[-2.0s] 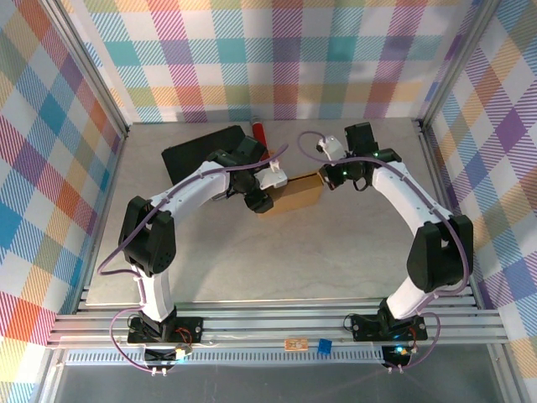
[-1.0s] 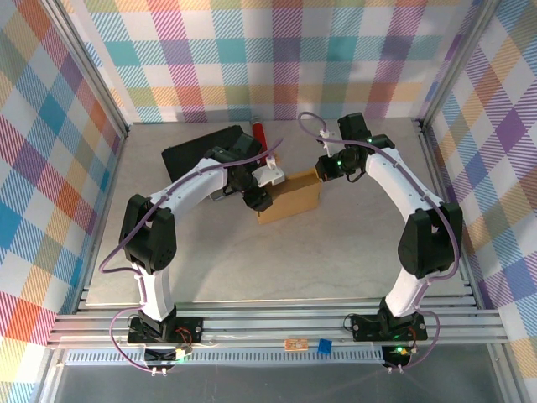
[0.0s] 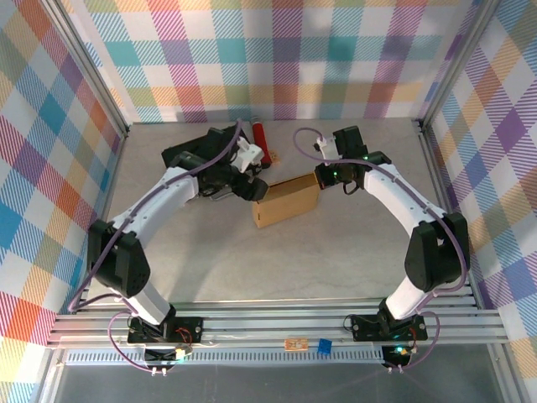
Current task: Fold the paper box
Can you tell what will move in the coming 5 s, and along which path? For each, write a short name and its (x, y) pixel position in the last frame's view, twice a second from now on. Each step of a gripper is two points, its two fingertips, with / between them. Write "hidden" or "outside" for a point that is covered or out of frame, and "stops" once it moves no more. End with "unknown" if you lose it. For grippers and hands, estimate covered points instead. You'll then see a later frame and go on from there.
brown cardboard box: (284, 200) (284, 197) (284, 197) (284, 197) (286, 199) (288, 202) (290, 202) (291, 201) (292, 202) (295, 205) (297, 208)
robot's left gripper: (246, 177)/(264, 190) (236, 191)/(248, 193) (244, 188)/(256, 192) (247, 189)/(253, 191) (251, 187)/(252, 188) (255, 189)/(255, 189) (258, 188)/(258, 188) (260, 185)/(260, 185) (262, 185)/(262, 185) (262, 194)/(262, 194) (263, 195)/(263, 195)

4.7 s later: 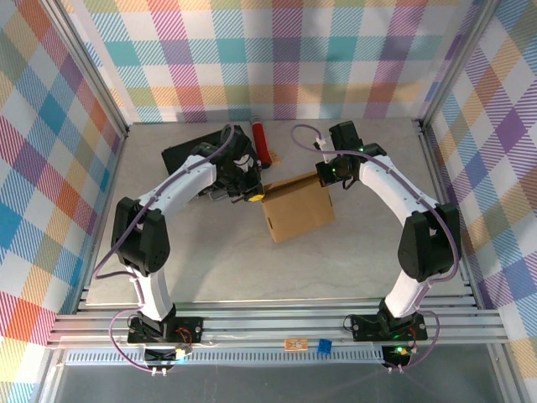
brown cardboard box: (298, 207) (297, 209) (299, 210) (302, 211) (305, 212) (304, 215) (302, 219) (302, 222) (302, 226) (303, 229) (305, 231)
robot's left gripper: (262, 197)/(262, 197) (263, 196)/(263, 196) (264, 200)/(264, 200) (265, 201)/(265, 201) (266, 201)/(266, 201) (267, 201)/(267, 201) (267, 202)/(267, 202) (267, 204)/(267, 204) (268, 208)/(268, 208) (271, 211)/(271, 211) (271, 215)/(271, 215)
robot's right gripper: (321, 175)/(321, 175) (323, 178)/(323, 178) (324, 179)/(324, 179) (322, 181)/(327, 180) (317, 179)/(331, 180) (323, 177)/(336, 185) (317, 186)/(327, 214) (320, 196)/(323, 220) (323, 203)/(324, 217) (325, 208)/(326, 216) (327, 210)/(328, 220)

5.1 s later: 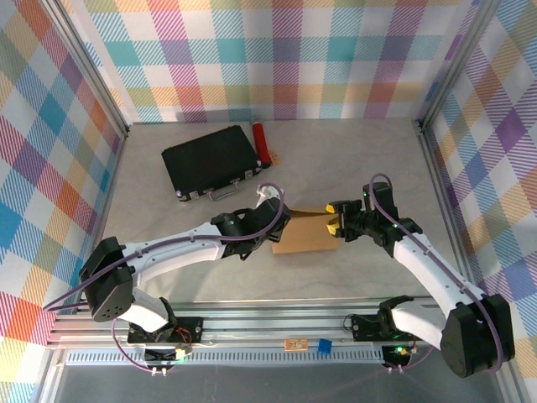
brown cardboard box: (305, 231) (308, 232) (307, 231) (307, 231) (307, 231) (306, 233) (306, 235) (311, 235) (318, 235) stops
robot's left gripper: (272, 216)/(272, 216) (271, 222)/(274, 223) (253, 219)/(279, 223) (269, 220)/(281, 204) (276, 230)/(282, 221) (277, 228)/(280, 223) (275, 236)/(278, 231) (265, 254)/(268, 249) (261, 249)/(266, 243) (196, 193)/(213, 170) (134, 232)/(167, 219)
robot's right gripper: (328, 210)/(329, 223) (331, 217)/(331, 224) (332, 219)/(332, 225) (332, 219)/(333, 225) (333, 219)/(333, 225) (332, 223)/(333, 229) (330, 234)/(332, 241) (336, 268)/(339, 275) (337, 264)/(341, 275) (364, 170)/(387, 193) (366, 220)/(396, 230)

